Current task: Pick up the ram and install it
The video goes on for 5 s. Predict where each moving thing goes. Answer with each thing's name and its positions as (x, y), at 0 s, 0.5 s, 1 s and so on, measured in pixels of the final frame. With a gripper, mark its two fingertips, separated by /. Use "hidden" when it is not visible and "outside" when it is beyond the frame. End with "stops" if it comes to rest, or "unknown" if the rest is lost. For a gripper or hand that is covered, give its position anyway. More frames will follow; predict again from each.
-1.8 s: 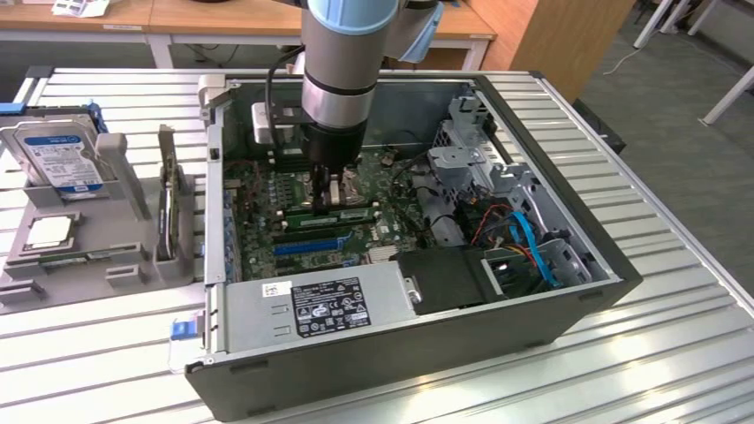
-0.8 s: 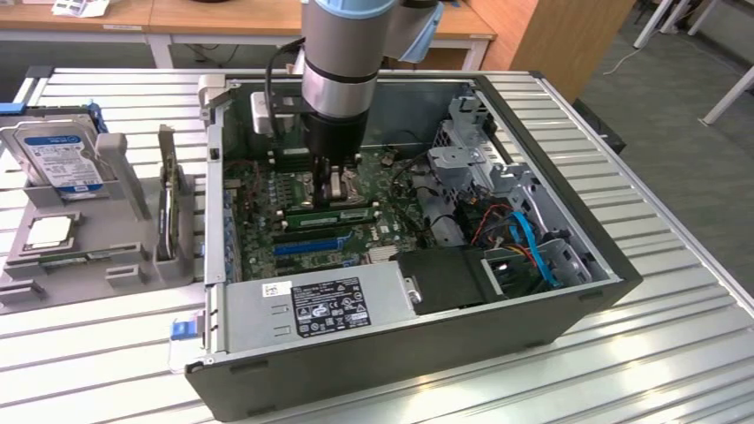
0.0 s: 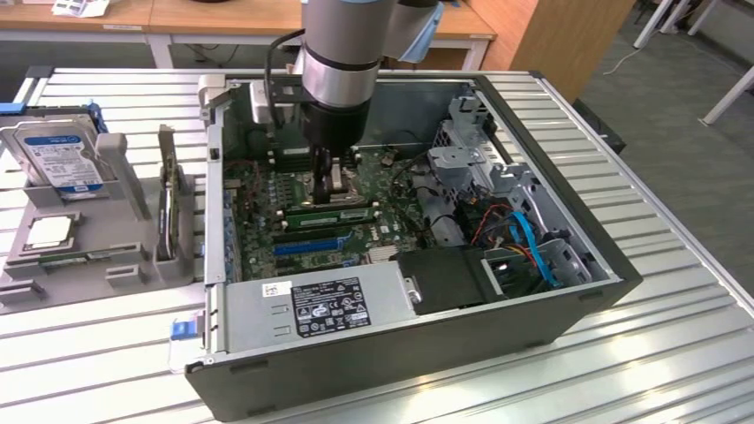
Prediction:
black robot gripper: (322, 204)/(323, 200) (322, 201)/(323, 197) (322, 198)/(323, 195) (322, 195)/(324, 192) (323, 193)/(324, 189) (323, 189)/(324, 186) (323, 186)/(324, 183) (323, 183)/(324, 180) (323, 179)/(324, 175) (324, 174)/(325, 170) (324, 169)/(326, 165)

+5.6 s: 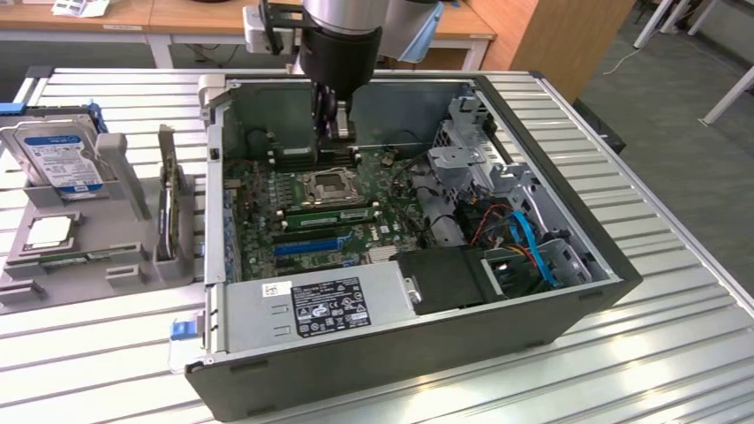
black robot gripper: (325, 163)/(326, 159) (327, 161)/(328, 157) (329, 159)/(330, 155) (330, 157)/(332, 154) (332, 155)/(333, 152) (336, 155)/(337, 152) (340, 155)/(341, 152) (343, 155)/(345, 152) (347, 155)/(348, 152) stops

